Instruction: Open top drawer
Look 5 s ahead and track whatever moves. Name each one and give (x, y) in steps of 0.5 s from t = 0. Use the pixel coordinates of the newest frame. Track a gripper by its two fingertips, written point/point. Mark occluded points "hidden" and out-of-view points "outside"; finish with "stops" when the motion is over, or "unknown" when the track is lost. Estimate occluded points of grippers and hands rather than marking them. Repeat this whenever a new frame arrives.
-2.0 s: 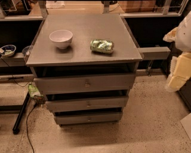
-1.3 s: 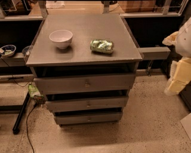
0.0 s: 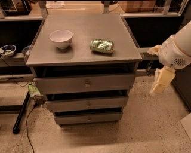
robot gripper: (148, 52)/(152, 94) (146, 58)/(149, 97) (145, 61)/(148, 99) (144, 63)/(146, 100) (141, 65)/(141, 101) (138, 66)/(137, 101) (135, 70)/(132, 105) (130, 71)/(127, 103) (124, 69)/(121, 99) (124, 69)/(120, 98) (119, 67)/(116, 95)

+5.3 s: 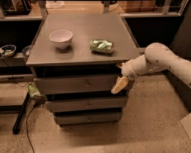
gray top drawer: (85, 79) (85, 79) (85, 79) (85, 79) (85, 79) (85, 80) (85, 81) (85, 82) (85, 83) stops
robot gripper: (116, 65)/(113, 92) (115, 66)/(112, 92) (115, 68)/(112, 95) (114, 70)/(111, 97) (114, 71)/(111, 98) (114, 72)/(112, 99) (114, 73)/(112, 100) (114, 74)/(113, 102) (113, 76)/(113, 104) (114, 82)/(118, 111) (121, 92)/(132, 126)

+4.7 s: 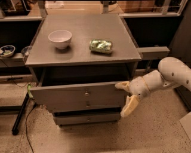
robot gripper: (115, 86)/(122, 116) (121, 91)/(131, 125) (121, 89)/(128, 123) (118, 84)/(123, 115) (115, 78)/(117, 107) (114, 75)/(113, 102) (114, 76)/(112, 104) (115, 77)/(112, 105) (113, 76)/(111, 105) (111, 76)/(109, 105) (110, 77)/(108, 106)

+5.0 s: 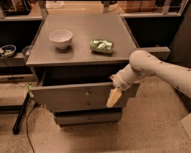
gray top drawer: (85, 84) (85, 84) (85, 85) (85, 86) (86, 87) (86, 88) (86, 89) (86, 90) (86, 91) (86, 94) (86, 95)
robot gripper: (110, 77)/(108, 106) (109, 78)/(107, 107) (107, 81)/(105, 102) (106, 84)/(104, 97) (105, 87)/(105, 97) (105, 90)/(105, 98) (105, 91)/(105, 99) (105, 93)/(106, 100) (107, 95)/(108, 102) (111, 99)/(112, 106) (112, 101)/(113, 107)

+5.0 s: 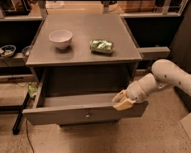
robot gripper: (112, 101)/(113, 107) (112, 101)/(113, 108) (112, 101)/(113, 112) (113, 97)/(116, 117) (114, 94)/(119, 123) (113, 98)/(117, 123) (112, 102)/(112, 117) (111, 104)/(112, 115) stops

